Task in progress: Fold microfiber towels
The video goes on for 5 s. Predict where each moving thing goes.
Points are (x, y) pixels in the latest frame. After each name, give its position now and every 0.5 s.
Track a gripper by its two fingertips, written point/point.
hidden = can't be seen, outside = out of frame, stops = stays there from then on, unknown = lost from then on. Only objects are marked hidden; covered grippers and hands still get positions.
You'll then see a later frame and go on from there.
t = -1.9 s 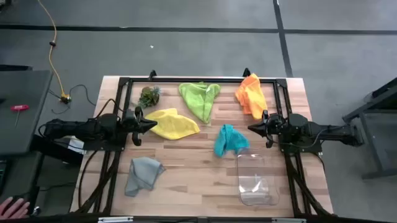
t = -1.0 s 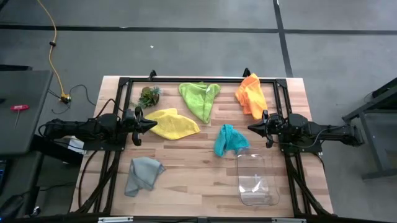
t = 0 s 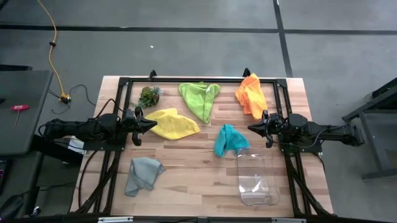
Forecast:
robot's left gripper: (157, 123)/(157, 124) (157, 123)/(157, 124) (157, 123)/(157, 124) (157, 123)/(157, 123) (146, 110)/(146, 110) (156, 113)/(156, 113) (165, 116)/(165, 116) stops
robot's right gripper: (247, 128)/(247, 128) (247, 128)/(247, 128) (247, 124)/(247, 124) (264, 102)/(264, 102) (244, 98)/(244, 98) (236, 98)/(236, 98) (237, 106)/(241, 102) (230, 134)/(237, 129) (227, 137)/(235, 134) (220, 138)/(229, 135) (220, 138)/(228, 136)

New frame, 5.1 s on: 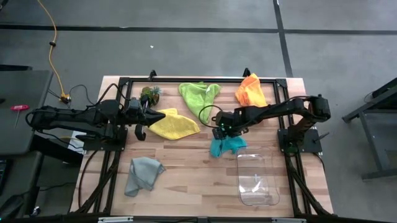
teal microfiber towel: (226, 141) (226, 141) (220, 140) (214, 138) (209, 138) (208, 142) stops
robot's left gripper: (166, 116)/(166, 116) (166, 115)/(166, 115) (166, 115)/(166, 115) (176, 107)/(176, 109) (189, 120)/(189, 128) (200, 135)/(198, 144) (207, 133)/(203, 141) (204, 137)/(200, 143) (198, 135)/(196, 138) (205, 129)/(203, 134) (204, 133)/(201, 138)
robot's right gripper: (220, 138)/(228, 136) (222, 138)/(225, 137) (225, 130)/(225, 130) (215, 123)/(215, 123) (213, 145)/(213, 145) (214, 158)/(214, 158) stops

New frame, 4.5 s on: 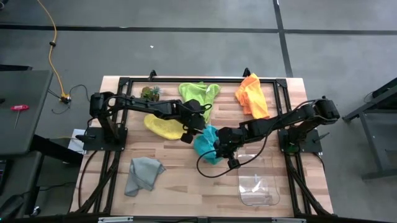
teal microfiber towel: (208, 144) (208, 144) (208, 144) (208, 144) (208, 144) (208, 144) (208, 144) (207, 139) (205, 130) (205, 123) (205, 122)
robot's left gripper: (205, 129)/(203, 134) (204, 133)/(201, 138) (203, 136)/(200, 141) (203, 136)/(201, 138) (202, 135)/(201, 137) (205, 135)/(201, 140) (203, 137)/(202, 139) (199, 129)/(199, 130) (183, 122)/(183, 122) (184, 102)/(184, 102) (187, 117)/(187, 117)
robot's right gripper: (216, 158)/(216, 158) (216, 158)/(216, 158) (216, 159)/(216, 159) (216, 159)/(216, 159) (217, 158)/(217, 158) (217, 158)/(217, 158) (217, 158)/(217, 158) (217, 152)/(217, 152) (221, 127)/(221, 127) (225, 104)/(225, 104) (235, 101)/(235, 101)

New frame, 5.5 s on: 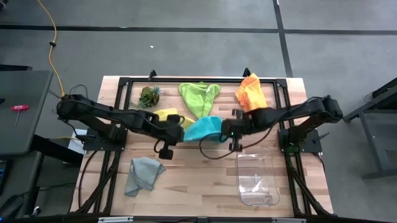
teal microfiber towel: (203, 130) (202, 138) (201, 146) (200, 151) (199, 154) (199, 156) (197, 157) stops
robot's left gripper: (181, 144)/(181, 144) (175, 165)/(175, 165) (176, 170)/(176, 170) (173, 170)/(173, 170) (174, 170)/(174, 170) (176, 175)/(174, 178) (179, 148)/(177, 156) (184, 136)/(182, 142) (184, 132)/(183, 135) (183, 138)/(182, 143) (182, 135)/(181, 142)
robot's right gripper: (229, 134)/(229, 134) (223, 154)/(223, 154) (225, 160)/(225, 160) (223, 162)/(223, 154) (225, 166)/(223, 157) (224, 166)/(223, 156) (223, 165)/(221, 156) (221, 162)/(221, 153) (220, 159)/(220, 150) stops

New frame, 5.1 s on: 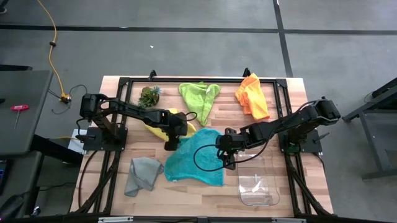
robot's left gripper: (181, 135)/(180, 143) (181, 140)/(180, 143) (179, 137)/(179, 137) (177, 129)/(177, 130) (176, 128)/(176, 129) (177, 128)/(177, 128) (177, 133)/(177, 135) (180, 133)/(178, 137) (179, 138)/(178, 141) (178, 132)/(177, 134) (171, 123)/(170, 125)
robot's right gripper: (219, 158)/(219, 149) (218, 157)/(219, 148) (218, 157)/(219, 148) (218, 156)/(219, 146) (220, 149)/(221, 140) (219, 145)/(220, 135) stops

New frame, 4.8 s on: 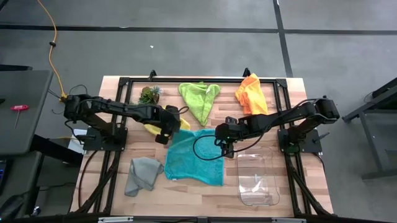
robot's left gripper: (174, 126)/(173, 129) (170, 119)/(170, 122) (165, 109)/(165, 112) (177, 106)/(177, 109) (180, 122)/(180, 129) (188, 127)/(189, 134) (188, 125)/(190, 127) (190, 125)/(190, 125) (184, 118)/(184, 118) (184, 102)/(184, 102) (170, 123)/(170, 123)
robot's right gripper: (219, 145)/(220, 136) (217, 145)/(218, 136) (216, 143)/(218, 134) (216, 143)/(218, 134) (219, 141)/(220, 132) (221, 132)/(222, 123) (217, 130)/(218, 121) (215, 129)/(216, 120) stops

